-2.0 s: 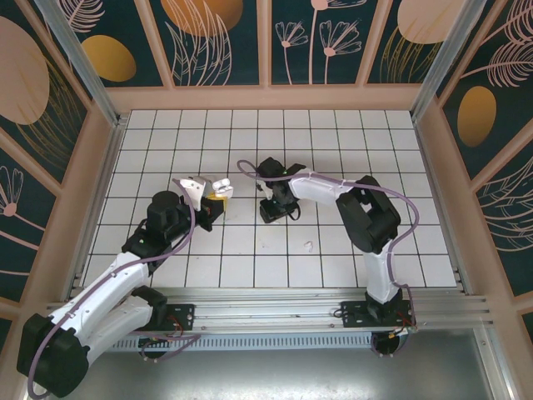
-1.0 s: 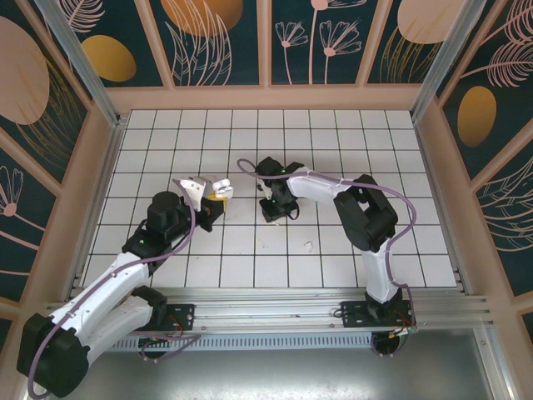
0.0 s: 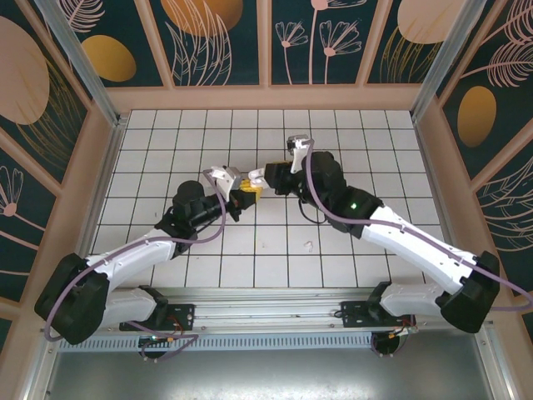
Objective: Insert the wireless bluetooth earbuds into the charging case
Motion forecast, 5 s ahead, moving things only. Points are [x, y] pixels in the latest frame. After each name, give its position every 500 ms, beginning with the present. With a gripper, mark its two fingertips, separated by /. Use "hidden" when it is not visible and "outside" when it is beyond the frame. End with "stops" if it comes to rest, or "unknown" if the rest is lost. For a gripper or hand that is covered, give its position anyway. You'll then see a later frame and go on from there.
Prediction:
white charging case: [260, 178] [256, 173] [254, 170] [254, 168] [253, 169] [252, 172] stops
robot's left gripper: [258, 186]/[259, 187] [257, 179]/[259, 181] [255, 176]/[256, 178] [254, 176]/[256, 177] [252, 177]/[254, 179] [251, 180]/[253, 182] stops
robot's right gripper: [267, 166]/[273, 165] [261, 162]/[266, 161] [255, 163]/[259, 163] [252, 164]/[257, 164] [250, 167]/[254, 167] [249, 171]/[254, 171] [248, 174]/[254, 174] [248, 174]/[255, 175] [252, 175]/[261, 176] [251, 174]/[255, 174] [243, 179]/[245, 178]

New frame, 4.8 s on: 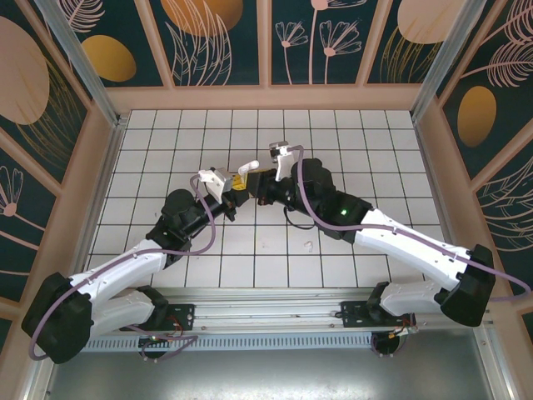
white charging case: [249, 172] [249, 173] [249, 173] [252, 178] [254, 183] [256, 187] [257, 189] stops
white earbud: [246, 176] hidden hidden hidden hidden [252, 191] [253, 193] stops
robot's left gripper: [249, 180]/[251, 182] [249, 181]/[251, 183] [249, 182]/[251, 184] [249, 182]/[251, 184] [251, 188]/[253, 190] [254, 194]/[256, 196] [254, 197]/[256, 199] stops
robot's right gripper: [245, 176]/[248, 175] [244, 178]/[246, 178] [245, 180]/[247, 179] [252, 171]/[254, 170] [314, 168]/[318, 169] [319, 240]/[324, 243] [304, 240]/[314, 242] [302, 242]/[312, 243] [304, 243]/[313, 243] [307, 244]/[313, 244] [307, 240]/[312, 240]

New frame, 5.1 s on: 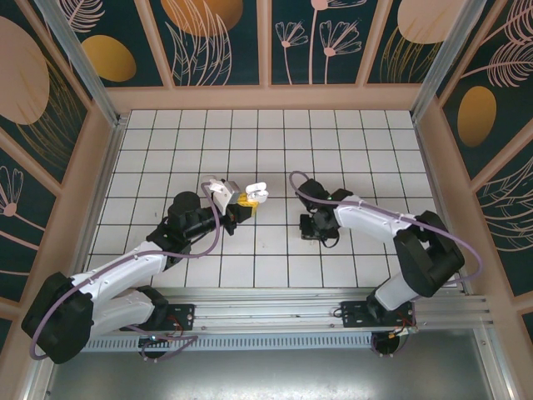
white charging case: [257, 193] [261, 188] [265, 184] [268, 183] stops
white earbud: [253, 196] [257, 191] [261, 187] [264, 186] stops
white earbud: [311, 240] hidden hidden hidden hidden hidden [274, 182] stops
robot's left gripper: [254, 200]/[255, 202] [256, 201]/[257, 202] [263, 188]/[265, 190] [269, 190]/[270, 192] stops
robot's right gripper: [308, 236]/[313, 236] [315, 213]/[320, 215] [314, 176]/[319, 178] [288, 159]/[294, 159] [279, 164]/[285, 163] [279, 168]/[285, 167] [278, 171]/[284, 170] [278, 174]/[284, 172] [277, 179]/[282, 177] stops

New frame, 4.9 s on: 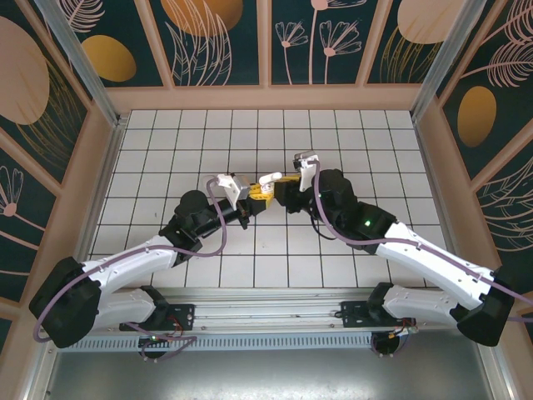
white charging case: [270, 182] [268, 184] [266, 185] [267, 187] [274, 192] [279, 197] [278, 194] [274, 186] [275, 181] [278, 180] [273, 181]
white earbud: [266, 187] [264, 187] [262, 188] [263, 190] [270, 194] [275, 199] hidden hidden hidden hidden hidden
white earbud: [274, 185] [272, 186] [271, 186] [271, 188] [278, 193] [283, 199] hidden hidden hidden hidden hidden
robot's left gripper: [269, 190]/[270, 192] [267, 192]/[268, 194] [267, 191]/[268, 193] [265, 193]/[267, 195] [271, 198]/[272, 200] [277, 202]/[278, 204] [267, 196]/[268, 198] [266, 191]/[267, 193] [275, 186]/[276, 188] [278, 185]/[278, 187] [257, 176]/[268, 192]
robot's right gripper: [276, 182]/[283, 180] [279, 183]/[289, 180] [274, 180]/[280, 178] [272, 182]/[279, 180] [286, 167]/[296, 167] [274, 183]/[279, 183] [277, 189]/[280, 188] [283, 193]/[288, 191] [280, 187]/[285, 183] [282, 184]/[284, 182] [281, 177]/[284, 177]

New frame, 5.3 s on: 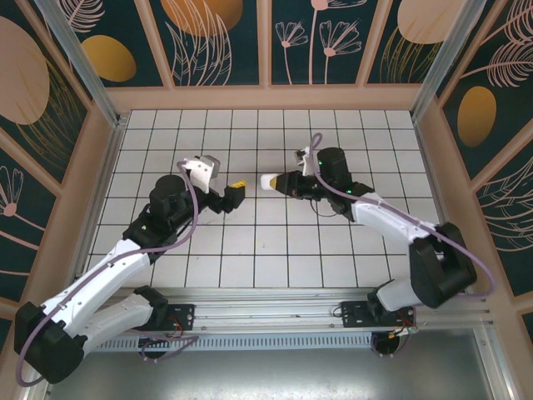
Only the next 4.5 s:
white charging case: [270, 182] [254, 175] [239, 168] [237, 161] stops
robot's left gripper: [218, 167]/[243, 181] [193, 178]/[223, 186] [190, 179]/[221, 186] [188, 182]/[219, 189] [184, 181]/[216, 188] [178, 150]/[210, 154] [166, 144]/[196, 145] [144, 177]/[175, 172] [141, 185]/[173, 180] [141, 186]/[171, 181]
robot's right gripper: [273, 184]/[276, 185] [250, 199]/[253, 201] [240, 169]/[243, 171] [237, 160]/[241, 162] [243, 154]/[252, 159] [273, 124]/[287, 127] [361, 158]/[391, 169] [370, 181]/[398, 192] [364, 178]/[392, 185] [365, 178]/[393, 185]

